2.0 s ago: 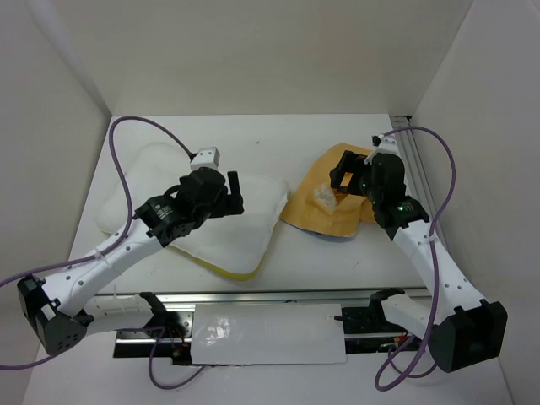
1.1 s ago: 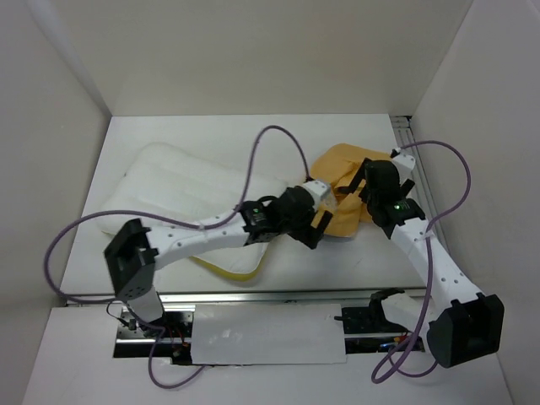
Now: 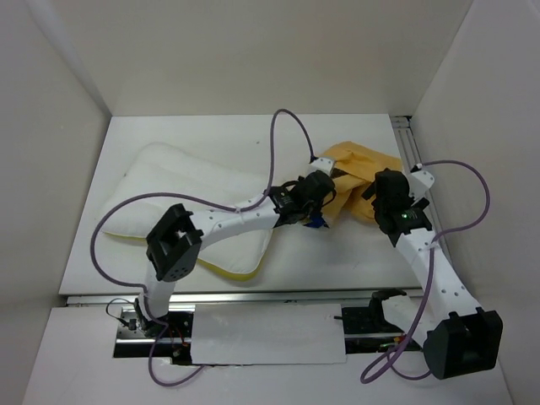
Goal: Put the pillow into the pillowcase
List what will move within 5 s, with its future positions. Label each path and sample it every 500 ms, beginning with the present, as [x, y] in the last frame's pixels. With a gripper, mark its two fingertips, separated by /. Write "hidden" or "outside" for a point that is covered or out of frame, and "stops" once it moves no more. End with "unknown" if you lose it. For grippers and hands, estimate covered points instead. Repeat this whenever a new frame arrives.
orange and blue Mickey pillowcase: [351, 182] [334, 185] [325, 164] [311, 168] [298, 175] [291, 179] [291, 179] [291, 179] [291, 179] [291, 167] [289, 141]
robot's left gripper: [316, 202]/[316, 202] [315, 173]/[315, 173] [287, 126]/[287, 126] [207, 79]/[207, 79] [198, 151]/[200, 150] [167, 206]/[196, 195] [174, 218]/[199, 208] [194, 205]/[205, 201] [205, 194]/[205, 194] [202, 174]/[202, 174] [185, 112]/[185, 112]
robot's right gripper: [376, 192]/[400, 212] [354, 205]/[378, 219] [376, 152]/[376, 152] [422, 62]/[422, 62] [311, 87]/[316, 86] [328, 151]/[356, 154] [353, 204]/[377, 218] [350, 227]/[373, 243] [350, 233]/[373, 250] [356, 225]/[359, 228] [396, 120]/[396, 120]

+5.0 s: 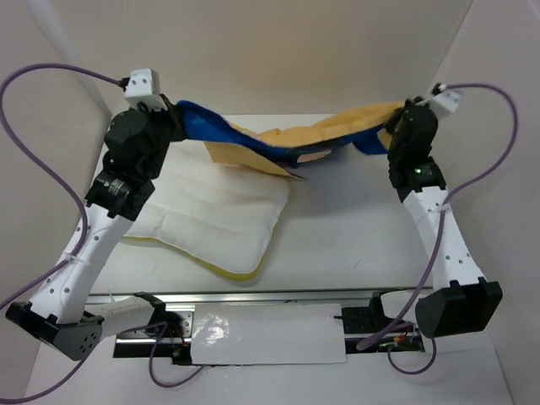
white pillow with yellow edge: [197, 209] [197, 209] [197, 209] [197, 209] [196, 210] [194, 215] [192, 218] [191, 219] [185, 219] [164, 211] [133, 192]
orange and blue Mickey pillowcase: [289, 140] [312, 114] [309, 146] [318, 113] [337, 81] [329, 161] [321, 169] [321, 169] [319, 170] [314, 177] [306, 189]
robot's left gripper: [182, 106]/[182, 106] [147, 62]/[147, 62] [196, 32]/[196, 32] [199, 13]/[199, 13] [231, 123]/[231, 123] [243, 210]/[243, 210] [218, 222]/[245, 227] [230, 253]/[255, 265] [240, 256]/[240, 256] [187, 243]/[187, 243] [121, 205]/[121, 205]
robot's right gripper: [404, 110]/[404, 110] [534, 23]/[534, 23] [438, 17]/[438, 17] outside [431, 103]/[432, 103] [408, 156]/[432, 178] [355, 166]/[382, 177] [335, 177]/[361, 185] [304, 182]/[329, 183] [298, 198]/[321, 201] [309, 199]/[333, 204]

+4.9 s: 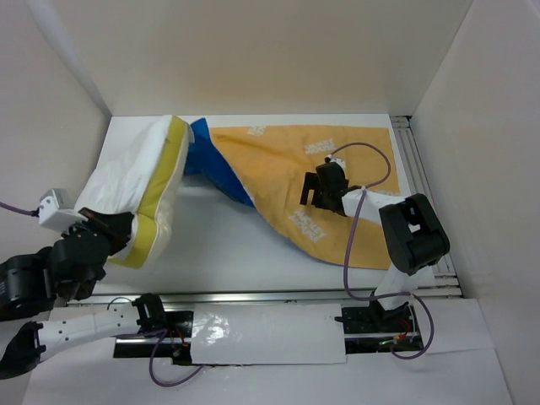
white pillow with yellow edge: [137, 193] [115, 187] [171, 199] [180, 214] [180, 214] [187, 211] [178, 197] [144, 211] [143, 221] [145, 227] [148, 228]
orange and blue Mickey pillowcase: [310, 187] [285, 198] [284, 198] [284, 198] [285, 198] [288, 197] [288, 197] [289, 197] [318, 203] stops
robot's left gripper: [131, 212]/[131, 212] [114, 176]/[114, 176] [212, 171]/[212, 171] [217, 190]/[247, 191] [216, 215]/[242, 217] [234, 215]/[234, 215] [214, 189]/[214, 189] [180, 196]/[180, 196] [185, 209]/[185, 209] [195, 226]/[195, 226] [202, 229]/[202, 229]
robot's right gripper: [305, 199]/[329, 204] [351, 196]/[374, 207] [351, 180]/[376, 190] [342, 170]/[368, 179] [326, 182]/[353, 188] [323, 186]/[349, 190] [304, 197]/[328, 196] [299, 209]/[302, 209] [335, 206]/[352, 207] [264, 212]/[283, 203] [254, 222]/[273, 212]

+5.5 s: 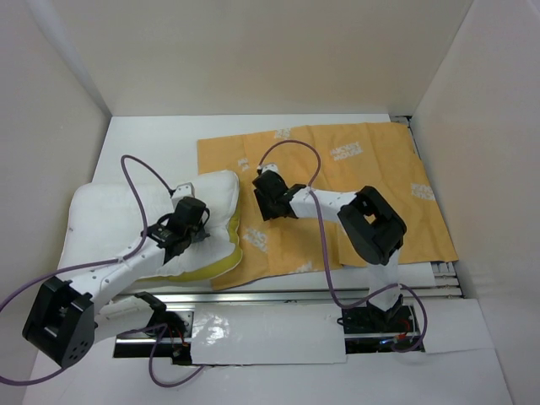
white pillow with yellow edge: [150, 230] [150, 230] [159, 228] [169, 226] [181, 216] [192, 193] [199, 186] [203, 193] [209, 197] [224, 195] [220, 205]
robot's left gripper: [200, 230]/[200, 230] [200, 230]/[200, 230] [203, 226]/[203, 226] [216, 220]/[216, 220] [229, 230]/[229, 230] [244, 188]/[244, 188] [247, 187]/[247, 187] [237, 196]/[264, 192] [209, 207]/[237, 205] [244, 212]/[244, 212] [233, 193]/[233, 193]
robot's right gripper: [268, 213]/[281, 208] [279, 205]/[279, 205] [266, 193]/[266, 193] [266, 182]/[266, 182] [265, 191]/[265, 191] [270, 201]/[270, 201] [273, 205]/[273, 205] [281, 200]/[281, 200] [286, 199]/[286, 199] [281, 203]/[281, 203] [269, 187]/[269, 187]

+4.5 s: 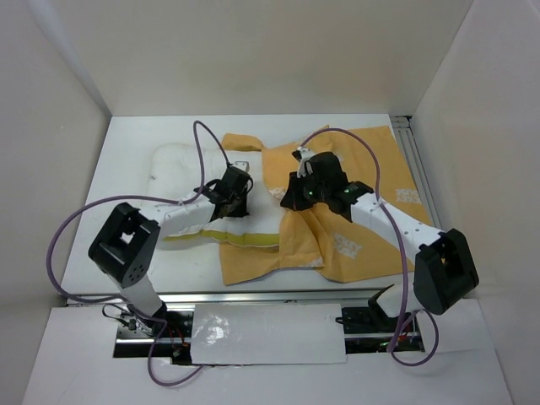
white pillow with yellow edge: [224, 195] [220, 206] [217, 215] [221, 212] [226, 203] [230, 193] [234, 187] [235, 187] [234, 187] [234, 188] [237, 195]
orange and blue Mickey pillowcase: [322, 204] [317, 204] [312, 204] [315, 205] [323, 196] [327, 187] [329, 183] [330, 183] [330, 182] [329, 188] [327, 196]
robot's left gripper: [244, 212]/[244, 212] [233, 193]/[233, 193] [232, 208]/[232, 208] [238, 205]/[238, 205] [258, 203]/[259, 203] [248, 191]/[273, 200] [251, 203]/[268, 220] [263, 203]/[263, 203] [261, 204]/[261, 204] [265, 196]/[265, 196] [263, 201]/[263, 201]
robot's right gripper: [281, 203]/[281, 203] [269, 186]/[269, 186] [249, 196]/[249, 196] [258, 206]/[282, 200] [291, 204]/[317, 204] [294, 200]/[316, 203] [303, 182]/[327, 184] [314, 211]/[340, 212] [319, 214]/[328, 213] [285, 216]/[285, 216] [265, 228]/[267, 226]

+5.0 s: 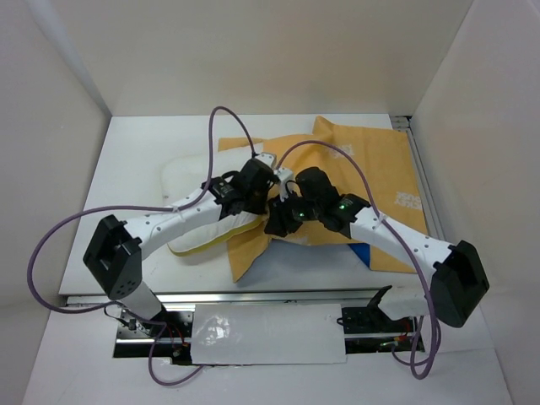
white pillow with yellow edge: [238, 196] [237, 197] [237, 197] [237, 197] [236, 198] [228, 207] [232, 213] [236, 218] [239, 220] [236, 218] [233, 216]
orange and blue Mickey pillowcase: [327, 197] [327, 201] [327, 202] [328, 202] [330, 202] [334, 201] [323, 199] [316, 197] [315, 194] [310, 193] [305, 189]
robot's left gripper: [259, 205]/[264, 206] [222, 212]/[250, 214] [206, 169]/[232, 164] [227, 183]/[227, 183] [228, 183]/[228, 183] [236, 175]/[236, 175] [230, 183]/[230, 183] [219, 190]/[238, 184] [220, 204]/[246, 203] [235, 234]/[259, 247] [230, 240]/[254, 254]
robot's right gripper: [264, 230]/[271, 223] [283, 207]/[306, 194] [268, 159]/[294, 152] [263, 157]/[285, 150] [277, 148]/[277, 148] [242, 145]/[242, 145] [224, 147]/[224, 147] [220, 168]/[235, 164] [260, 168]/[284, 166] [278, 203]/[302, 198] [265, 185]/[288, 179]

